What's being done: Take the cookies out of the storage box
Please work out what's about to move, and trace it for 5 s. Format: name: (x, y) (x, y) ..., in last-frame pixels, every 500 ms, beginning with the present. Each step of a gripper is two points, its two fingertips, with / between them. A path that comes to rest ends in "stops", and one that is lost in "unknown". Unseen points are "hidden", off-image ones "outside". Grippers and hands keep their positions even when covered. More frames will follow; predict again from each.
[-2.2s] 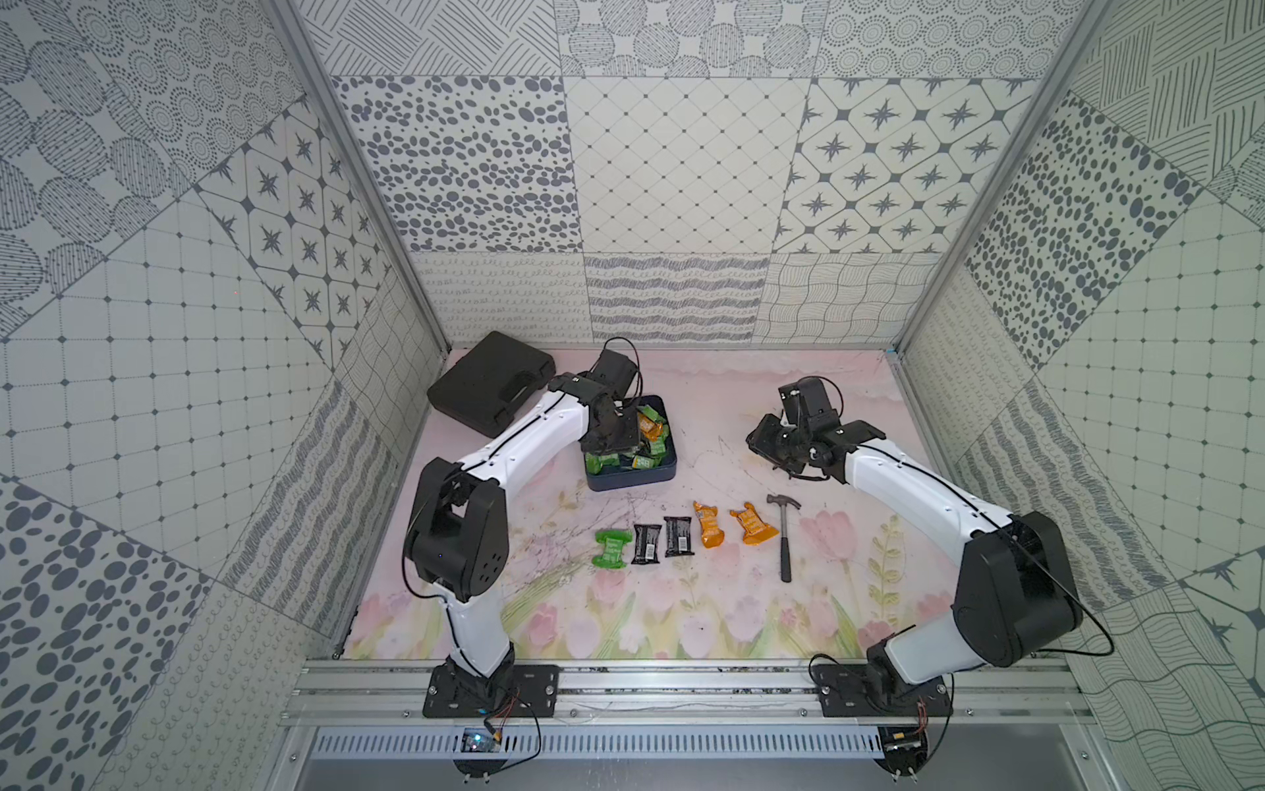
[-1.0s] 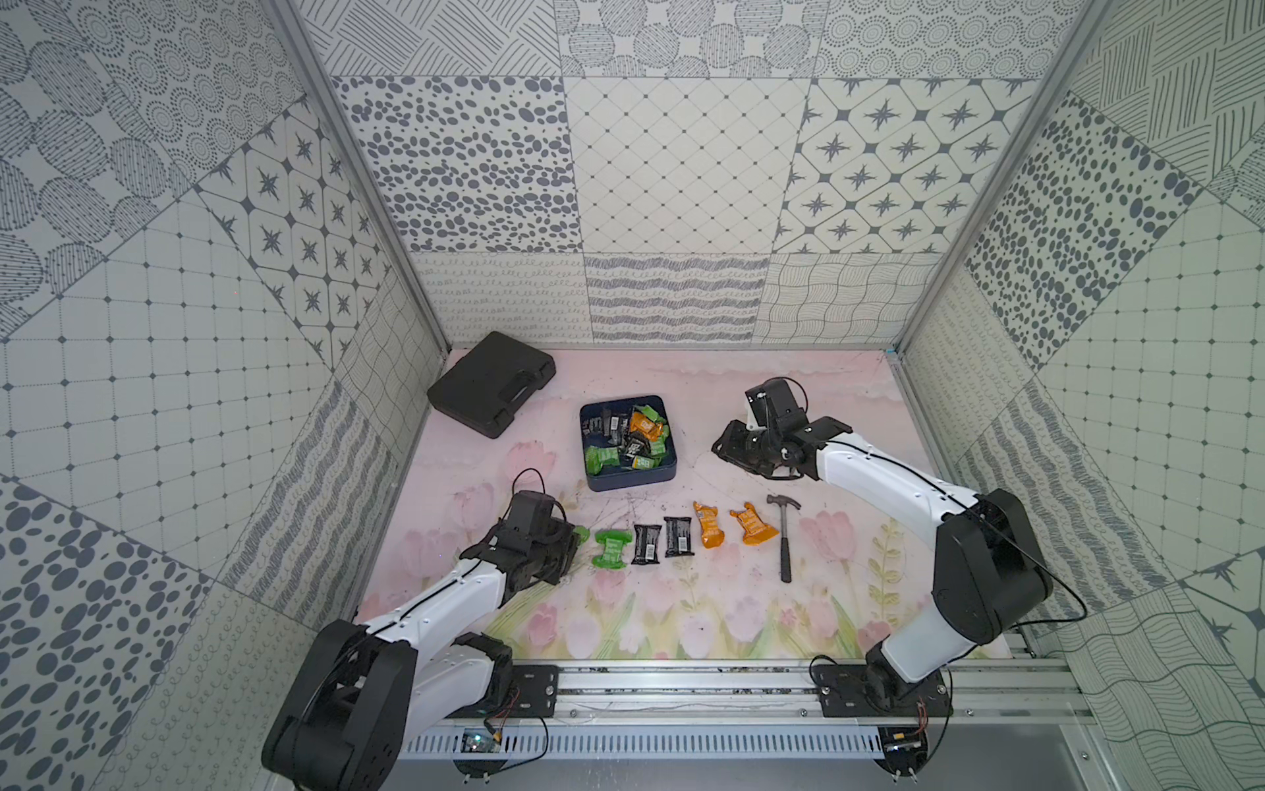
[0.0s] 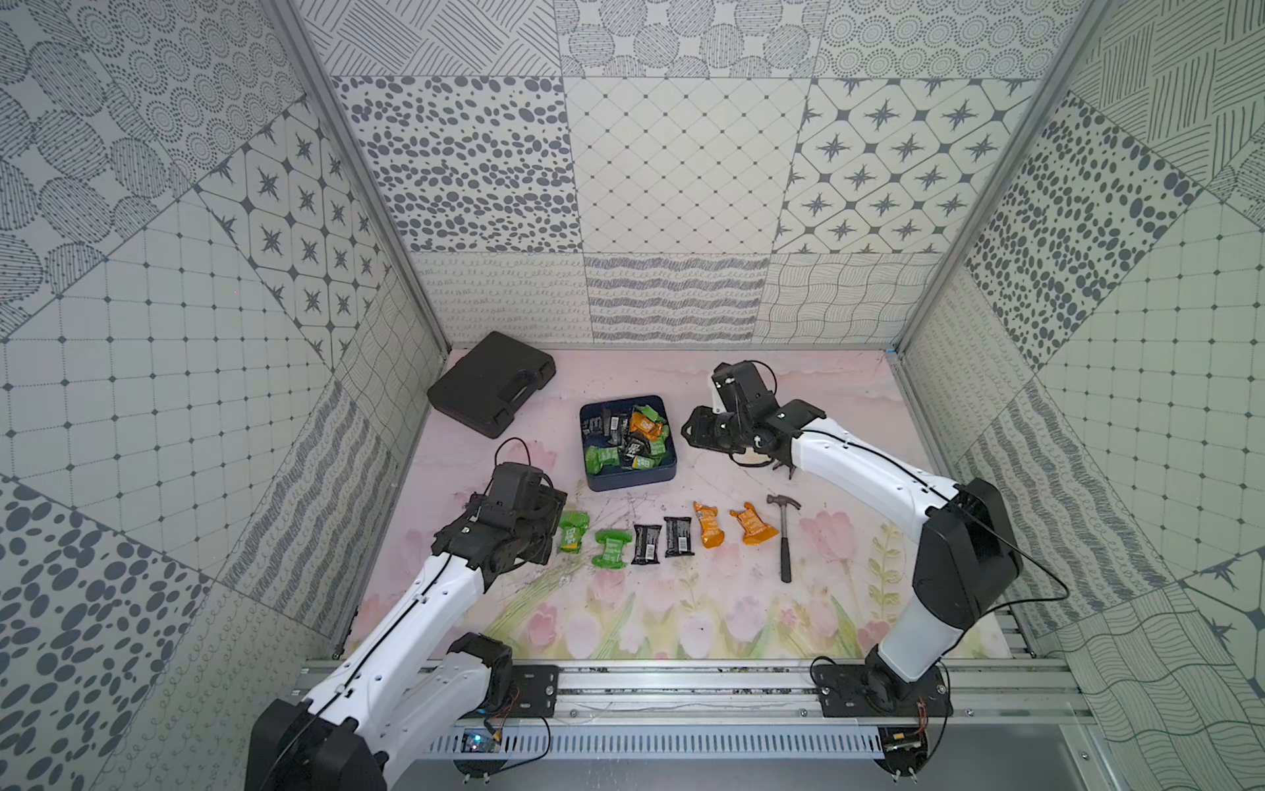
dark blue storage box: (629, 441) (629, 441) (629, 441) (629, 441) (630, 442) (637, 448) (648, 463) stops
orange cookie packet: (646, 425) hidden hidden hidden hidden hidden (670, 449) stops
black cookie packet: (632, 449) (632, 449) (632, 449) (632, 449) (634, 450) (642, 456) (652, 471) stops
left gripper: (551, 534)/(563, 502) (563, 503)/(576, 478) (574, 479)/(587, 459) (586, 456)/(597, 441) (587, 445)/(597, 438) (591, 449)/(601, 445) (599, 459)/(609, 455) (591, 465)/(603, 447) stops
right gripper: (682, 429)/(694, 447) (644, 431)/(658, 444) (629, 432)/(646, 445) (631, 433)/(649, 446) (638, 434)/(656, 446) (646, 437)/(664, 448) (654, 435)/(672, 445) (652, 435)/(672, 445) (656, 441)/(676, 451) (654, 450)/(674, 458) (654, 453)/(674, 459)

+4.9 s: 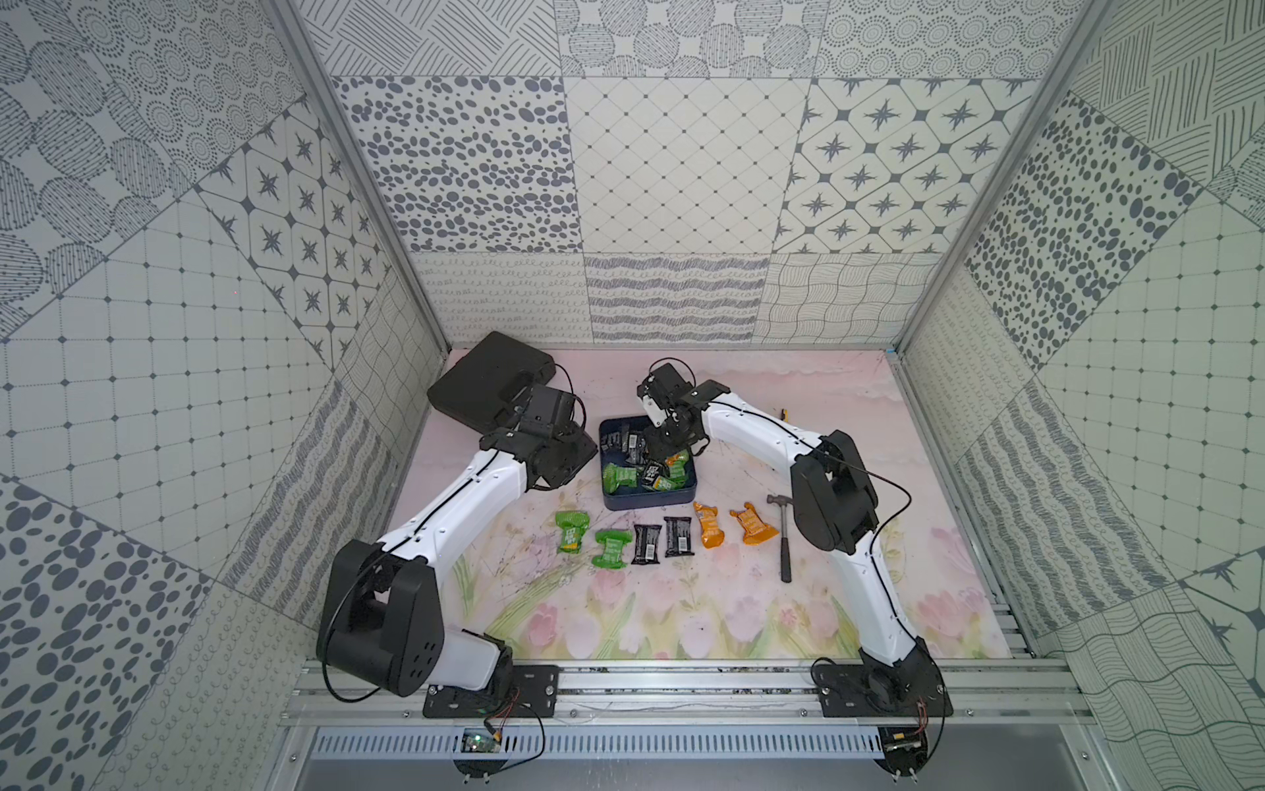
orange cookie packet: (672, 457) (672, 457) (670, 459) (666, 462) (658, 471) (664, 483) (664, 483) (664, 484) (663, 483) (662, 481) (702, 463)
right gripper: (654, 453)/(674, 459) (654, 453)/(674, 459) (652, 455)/(670, 462) (650, 458)/(668, 466) (648, 463)/(666, 471) (648, 481)/(668, 484) (650, 473)/(670, 477) (649, 479)/(666, 483) (650, 482)/(664, 484) (652, 481)/(664, 481) (696, 457)/(704, 465)

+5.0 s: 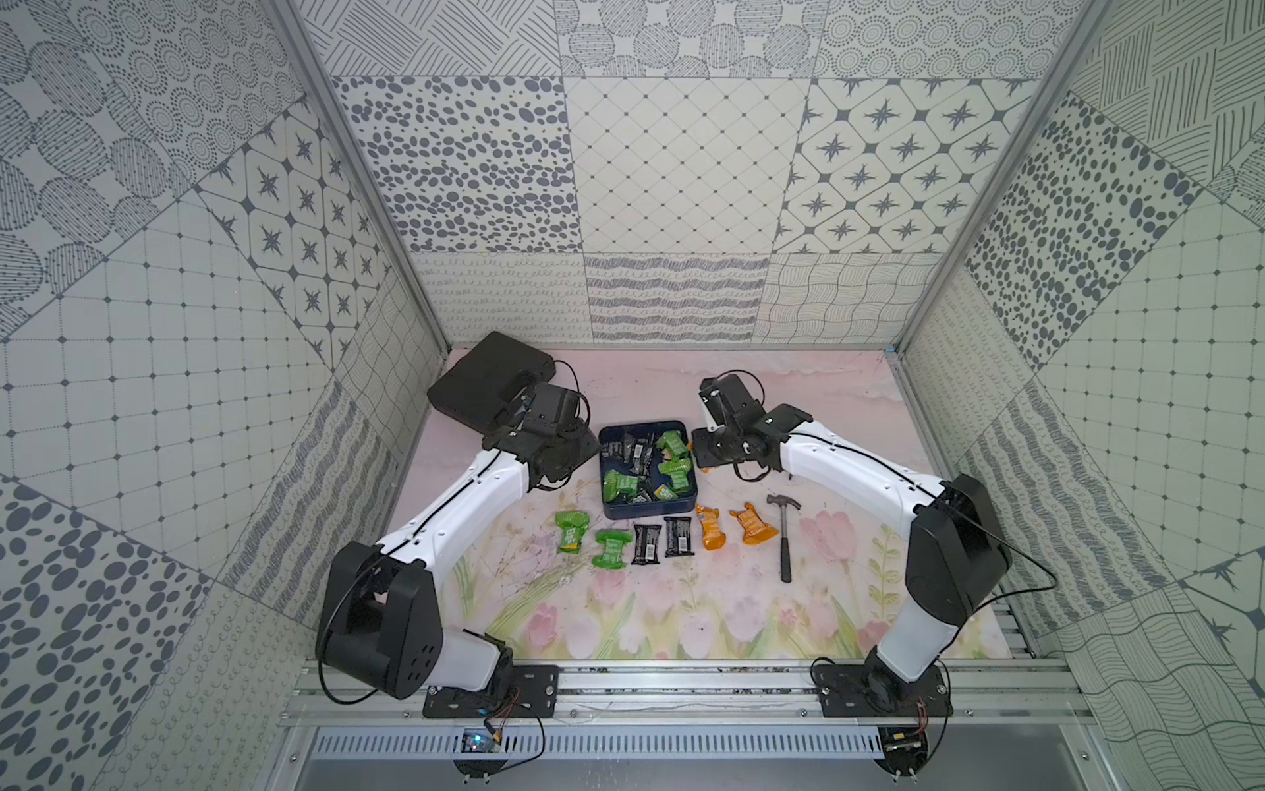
orange cookie packet: (702, 463) (727, 481) stops
black cookie packet: (642, 486) (642, 486) (642, 486) (642, 486) (642, 486) (642, 482) (619, 469) (577, 479) stops
left gripper: (585, 463)/(599, 445) (621, 467)/(636, 453) (631, 471)/(649, 463) (638, 477)/(658, 473) (638, 479)/(652, 477) (638, 475)/(649, 473) (614, 467)/(625, 465) (571, 479)/(583, 479) (561, 492)/(575, 492) (553, 490)/(583, 488) (555, 496)/(583, 481)
right gripper: (696, 457)/(704, 465) (718, 475)/(727, 483) (715, 465)/(727, 476) (715, 455)/(729, 469) (721, 461)/(735, 475) (723, 459)/(737, 475) (723, 459)/(737, 475) (722, 459)/(736, 475) (721, 459)/(735, 475) (696, 441)/(708, 459) (642, 461)/(660, 475)

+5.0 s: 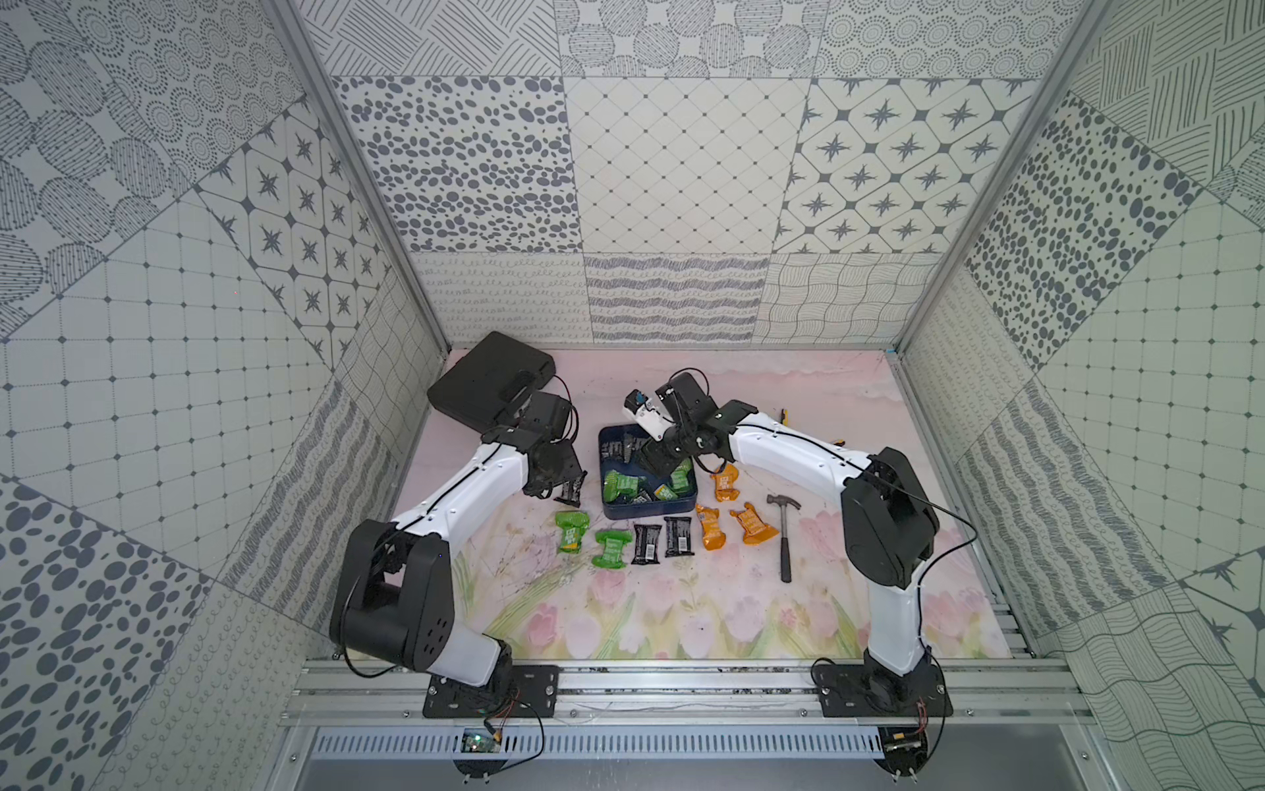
green cookie packet: (621, 486) (619, 484) (619, 482) (619, 477) (621, 469) (664, 455) (735, 451) (753, 475) stops
left gripper: (555, 496)/(583, 481) (544, 506)/(565, 484) (547, 497)/(567, 475) (550, 492)/(567, 471) (547, 490)/(565, 469) (553, 475)/(571, 455) (583, 465)/(597, 447) (630, 463)/(646, 445) (662, 459)/(680, 445) (670, 457)/(690, 443) (669, 456)/(691, 443)
right gripper: (642, 461)/(660, 475) (623, 481)/(640, 492) (621, 481)/(635, 490) (621, 478)/(631, 486) (623, 471)/(632, 479) (666, 459)/(675, 469) (731, 457)/(741, 467) (743, 473)/(753, 483) (741, 469)/(753, 486) (746, 457)/(758, 475) (751, 459)/(763, 477)

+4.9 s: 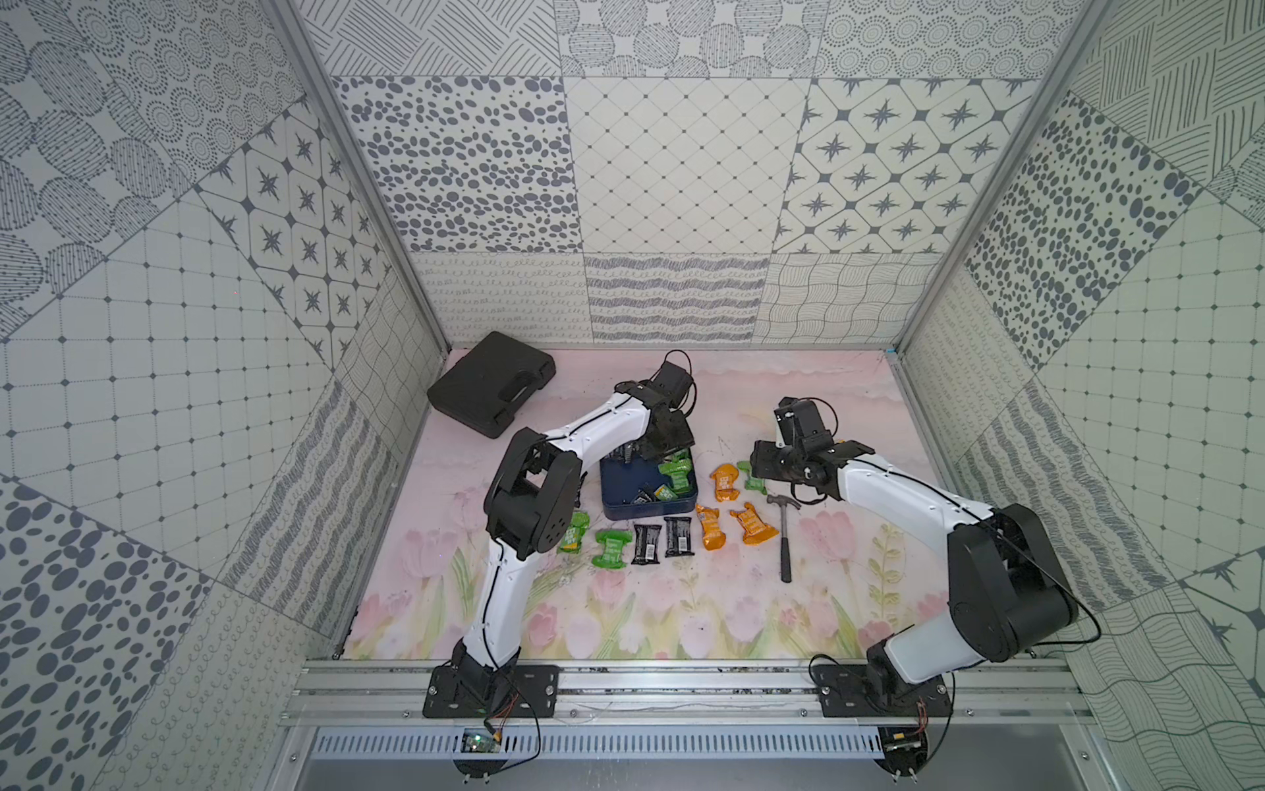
green cookie packet: hidden hidden (672, 447) (672, 448) (672, 449) (674, 449) (674, 447) (663, 452) (597, 463) (547, 489) (530, 511)
left gripper: (670, 457)/(692, 443) (666, 454)/(687, 441) (662, 452)/(682, 440) (661, 451)/(681, 440) (663, 451)/(681, 441) (666, 451)/(678, 443) (666, 449)/(678, 441) (655, 452)/(667, 444) (589, 461)/(599, 452) (540, 487)/(547, 477) (521, 509)/(532, 498)
right gripper: (751, 459)/(763, 477) (751, 459)/(763, 477) (751, 459)/(763, 477) (751, 459)/(763, 477) (751, 459)/(763, 477) (751, 459)/(763, 477) (753, 459)/(765, 477) (748, 459)/(760, 477) (730, 459)/(744, 477) (718, 459)/(732, 477) (686, 463)/(702, 479)

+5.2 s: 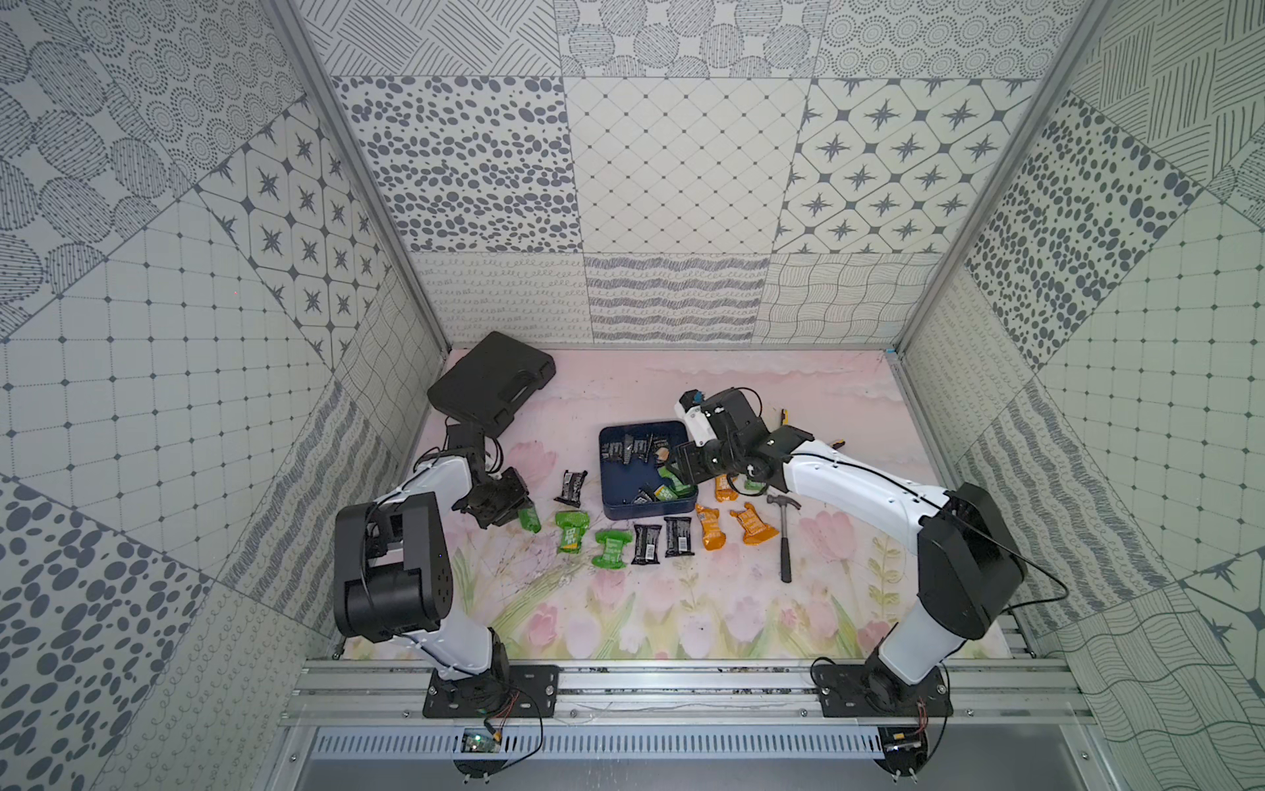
black cookie packet: (646, 496) (646, 496) (646, 496) (646, 496) (635, 480) (651, 479) (707, 532) (726, 557) stops
left gripper: (518, 514)/(530, 502) (507, 513)/(528, 494) (506, 511)/(531, 489) (510, 508)/(535, 485) (514, 503)/(537, 481) (536, 491)/(558, 469) (596, 489)/(612, 472) (646, 496)/(662, 480) stops
right gripper: (672, 465)/(688, 481) (650, 477)/(666, 490) (644, 484)/(657, 493) (642, 488)/(653, 494) (637, 472)/(647, 480) (653, 471)/(661, 480) (708, 524)/(716, 534) (728, 549)/(736, 560) (731, 544)/(741, 558) (741, 527)/(750, 547) (741, 515)/(753, 537)

